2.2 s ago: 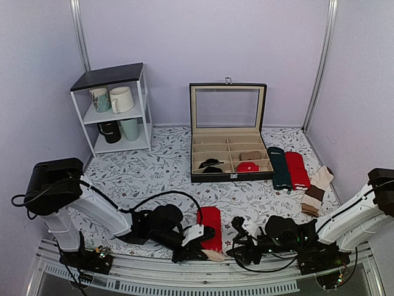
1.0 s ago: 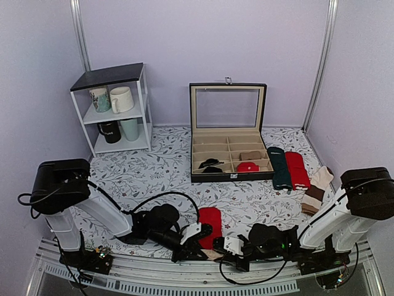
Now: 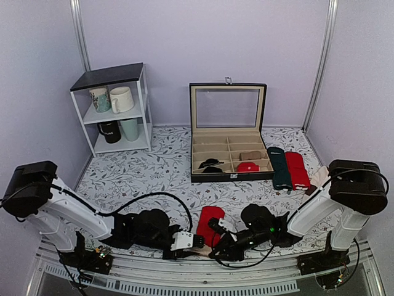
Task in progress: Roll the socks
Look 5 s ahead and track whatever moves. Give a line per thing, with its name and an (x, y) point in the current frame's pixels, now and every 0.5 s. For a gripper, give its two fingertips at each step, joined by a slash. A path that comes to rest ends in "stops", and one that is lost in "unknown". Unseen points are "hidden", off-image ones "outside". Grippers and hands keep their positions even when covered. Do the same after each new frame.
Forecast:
red sock pair with beige end: (209, 230) (211, 230) (214, 229) (217, 228) (218, 228) (218, 227) (216, 227) (215, 229) (216, 230) (218, 230) (220, 231)
robot's left gripper: (199, 243)/(198, 254) (199, 250)/(199, 251) (203, 248)/(203, 249) (209, 248)/(209, 249) (209, 249)/(209, 249) (206, 243)/(206, 247) (206, 238)/(205, 249) (202, 238)/(202, 250) (203, 247)/(203, 249) (210, 250)/(210, 250) (211, 250)/(211, 251)
robot's right gripper: (211, 256)/(211, 253) (211, 256)/(212, 253) (219, 250)/(222, 241) (224, 254)/(226, 240) (221, 253)/(223, 244) (220, 250)/(221, 248) (215, 250)/(215, 248) (214, 253)/(215, 251) (214, 255)/(215, 251) (224, 251)/(228, 239) (221, 256)/(224, 244)

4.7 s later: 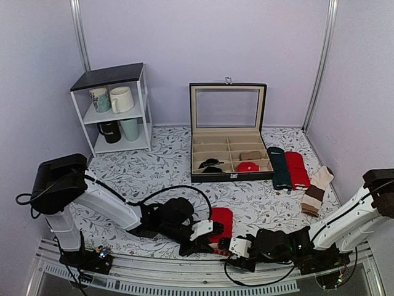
red sock pair with beige end: (220, 231) (220, 231) (215, 230) (210, 230) (206, 231) (207, 232) (208, 231) (210, 229) (210, 229) (208, 229) (205, 229)
robot's left gripper: (211, 250)/(211, 251) (210, 251)/(210, 252) (197, 241)/(197, 253) (199, 228)/(197, 251) (201, 236)/(199, 256) (199, 247)/(199, 248) (202, 245)/(202, 246) (204, 244)/(204, 245) (204, 244)/(204, 245) (197, 240)/(198, 247) (196, 232)/(196, 242)
robot's right gripper: (221, 259)/(224, 246) (218, 252)/(220, 246) (212, 251)/(213, 249) (209, 249)/(210, 248) (207, 250)/(207, 249) (207, 250)/(208, 249) (227, 250)/(231, 239) (217, 250)/(219, 235) (214, 249)/(215, 241) (210, 247)/(211, 245) (209, 243)/(209, 243)

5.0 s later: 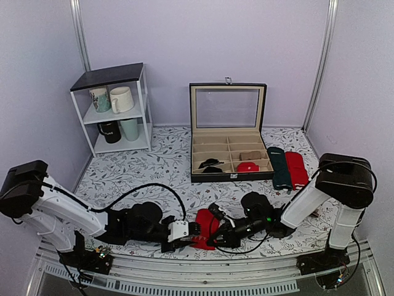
red sock pair with beige end: (205, 229) (206, 229) (209, 229) (213, 228) (214, 228) (215, 228) (214, 228) (210, 229) (207, 232) stops
robot's left gripper: (196, 232)/(196, 243) (198, 236)/(199, 243) (202, 240)/(202, 241) (208, 240)/(209, 241) (208, 240)/(209, 241) (208, 240)/(209, 241) (208, 238)/(208, 240) (204, 226)/(204, 237) (200, 235)/(200, 246) (198, 237)/(197, 254) (199, 240)/(199, 257)
robot's right gripper: (209, 243)/(209, 242) (209, 244)/(209, 244) (210, 244)/(211, 242) (228, 237)/(230, 225) (223, 250)/(223, 237) (218, 248)/(220, 236) (217, 244)/(218, 241) (212, 244)/(213, 242) (211, 249)/(212, 248) stops

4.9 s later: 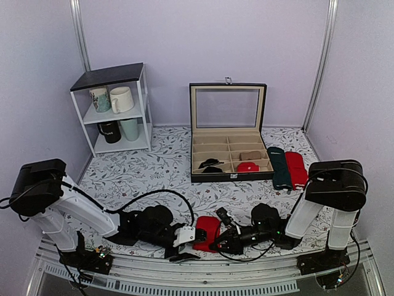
red sock pair with beige end: (207, 234) (206, 235) (206, 235) (206, 237) (207, 237) (206, 237) (201, 238) (199, 239) (195, 240) stops
robot's left gripper: (200, 240)/(199, 258) (199, 243)/(200, 252) (201, 248)/(201, 250) (201, 250)/(201, 251) (201, 252)/(201, 252) (201, 252)/(201, 253) (197, 249)/(197, 252) (191, 241)/(192, 251) (190, 242)/(192, 259) (190, 242)/(192, 255) (192, 250)/(192, 251)
robot's right gripper: (212, 250)/(212, 248) (212, 249)/(212, 248) (211, 250)/(211, 248) (216, 243)/(220, 235) (218, 254)/(220, 238) (213, 253)/(213, 242) (208, 250)/(208, 247) (206, 251)/(206, 249) (200, 252)/(201, 250) stops

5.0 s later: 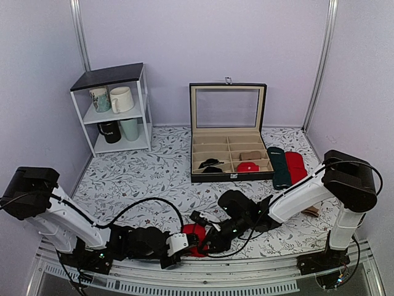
robot's left gripper: (192, 250)/(192, 251) (194, 249)/(195, 250) (196, 250)/(197, 251) (196, 250)/(196, 251) (187, 245)/(188, 251) (182, 247)/(184, 256) (181, 235)/(190, 262) (174, 232)/(185, 259) (180, 241)/(186, 263) (182, 241)/(187, 259) (184, 245)/(186, 251)
robot's right gripper: (201, 252)/(202, 249) (213, 253)/(215, 236) (205, 261)/(205, 242) (201, 251)/(201, 246) (198, 253)/(198, 249) (195, 249)/(196, 246) stops

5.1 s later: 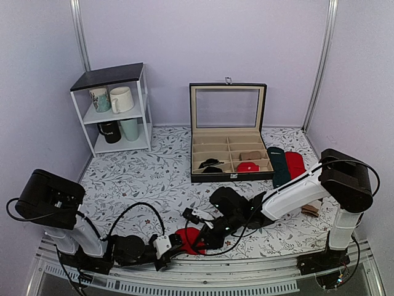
robot's left gripper: (185, 247)/(186, 249) (188, 247)/(188, 248) (190, 246)/(190, 247) (189, 246)/(190, 247) (189, 247)/(189, 248) (182, 243)/(184, 249) (177, 240)/(181, 253) (179, 229)/(189, 256) (184, 241)/(186, 249) (186, 244)/(189, 253) (187, 247)/(187, 249)
robot's right gripper: (195, 249)/(196, 247) (197, 246)/(199, 241) (215, 251)/(216, 236) (203, 251)/(203, 236) (200, 251)/(200, 241) (195, 250)/(195, 245) (198, 247)/(199, 244) (196, 248)/(197, 246) stops

